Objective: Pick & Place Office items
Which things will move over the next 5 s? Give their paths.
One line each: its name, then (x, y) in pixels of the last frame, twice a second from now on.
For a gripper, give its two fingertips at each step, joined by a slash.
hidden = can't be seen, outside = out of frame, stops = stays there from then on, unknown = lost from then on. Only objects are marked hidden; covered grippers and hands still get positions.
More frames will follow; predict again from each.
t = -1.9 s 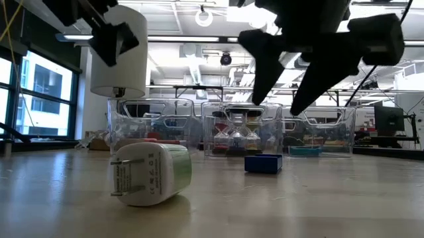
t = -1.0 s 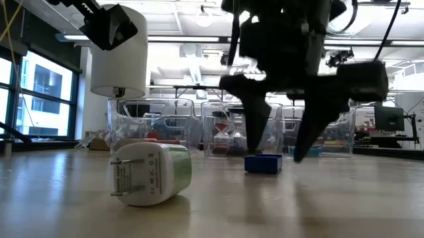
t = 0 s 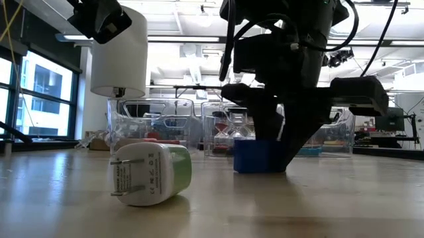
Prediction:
small blue box: (259, 156) (265, 136) (296, 67) (315, 42) (303, 72) (299, 100) (301, 125) (302, 143) stops
robot's left gripper: (87, 31)/outside (88, 31)/outside (88, 30)/outside (84, 29)/outside (84, 29)/outside (84, 28)/outside (96, 33)/outside (96, 32)/outside (98, 31)/outside (100, 30)/outside (87, 40)/outside
robot's right gripper: (271, 173)/(259, 169) (279, 147)/(274, 144) (304, 79)/(302, 77) (319, 51)/(319, 50) (306, 75)/(307, 75) (309, 119)/(310, 119) (313, 142)/(314, 141) (310, 141)/(315, 137) (301, 124)/(307, 117) (296, 94)/(300, 98) (356, 86)/(355, 95)

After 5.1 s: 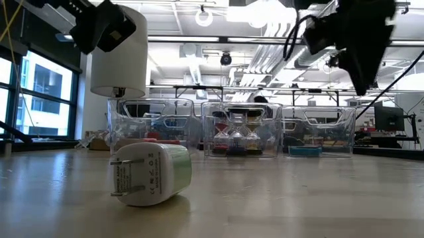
robot's left gripper: (86, 48)/outside (90, 49)/outside (91, 48)/outside (91, 48)/outside (92, 47)/outside (92, 48)/outside (92, 48)/outside (100, 38)/outside (124, 29)/outside outside outside
robot's right gripper: (368, 87)/(362, 95) outside outside outside outside outside outside outside outside outside/(272, 2) outside

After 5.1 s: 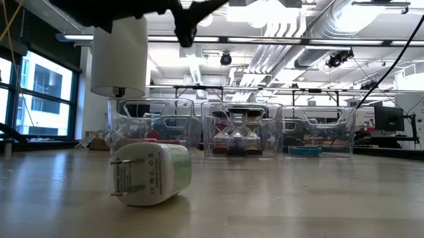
black and grey stapler: hidden hidden hidden (262, 2) (262, 4) (257, 10) (243, 23) stops
robot's left gripper: outside outside outside outside (243, 15)/outside (243, 15)/outside (243, 33)/outside stops
robot's right gripper: outside outside outside (236, 1)/(236, 5) (237, 1)/(237, 6) (230, 13)/(230, 19) (218, 32)/(218, 37) (219, 34)/(219, 39) (221, 37)/(220, 42) stops

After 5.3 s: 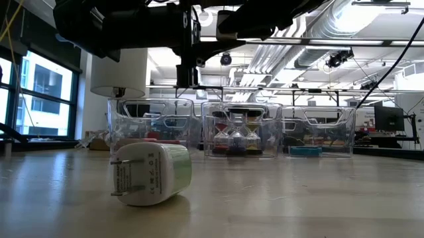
black and grey stapler: (244, 24) (231, 6) (202, 18) (175, 39) (166, 45) (178, 27) hidden hidden hidden (175, 39) (181, 61)
robot's left gripper: (243, 31)/outside (244, 19)/outside (229, 8)/outside (190, 38)/(175, 18) (184, 42)/(168, 24) (193, 23)/(174, 3) outside outside (161, 40)/(180, 36) (157, 43)/(175, 47) (162, 65)/(180, 71)
robot's right gripper: (222, 39)/(221, 44) (232, 44)/(232, 48) (257, 38)/(258, 44) (262, 35)/(262, 47) (253, 48)/(255, 61) (250, 64)/(252, 73) (264, 69)/(259, 82) (320, 69)/(297, 90) (413, 13)/(345, 66) (404, 8)/(341, 61) (400, 1)/(339, 58)

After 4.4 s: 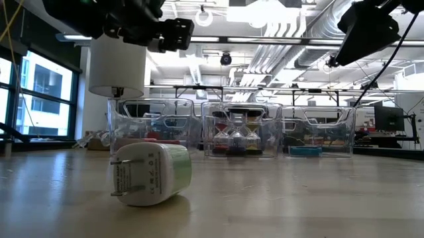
black and grey stapler: (174, 34) (180, 58) (184, 73) (182, 52) (185, 69) (182, 93) (173, 112) (169, 113) (164, 112) (156, 111) (153, 109)
robot's left gripper: (157, 41)/(175, 45) (161, 59)/(180, 64) (162, 72)/(180, 77) (165, 54)/(183, 58) (172, 63)/(187, 71) (174, 77)/(185, 88) (175, 88)/(182, 103) (167, 90)/(173, 105) (170, 90)/(175, 105) (176, 84)/(172, 101) (172, 64)/(171, 75)
robot's right gripper: (408, 10)/(342, 62) (400, 1)/(340, 58) (400, 0)/(339, 57) (387, 6)/(334, 57) (353, 20)/(318, 63) (308, 46)/(293, 78) (288, 57)/(280, 83) (290, 57)/(282, 84) (289, 57)/(281, 84) (289, 56)/(281, 83) (273, 55)/(270, 83)

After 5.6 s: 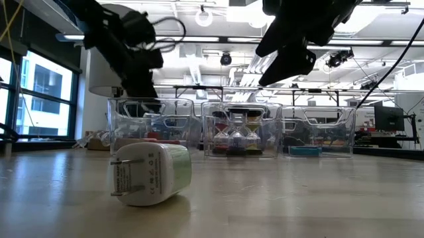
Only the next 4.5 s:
black and grey stapler: (150, 108) (158, 119) (165, 131) (166, 136) stops
robot's left gripper: (158, 107)/(160, 104) (172, 114)/(178, 109) (170, 132)/(183, 129) (172, 130)/(187, 125) (178, 120)/(193, 114) (193, 56)/(197, 31) outside outside outside outside
robot's right gripper: (258, 56)/(260, 84) (256, 53)/(259, 82) (260, 50)/(261, 80) (270, 43)/(266, 76) (270, 43)/(266, 76) (271, 44)/(266, 77) (272, 45)/(266, 76) (276, 41)/(269, 72) (272, 41)/(267, 71) (268, 43)/(266, 73)

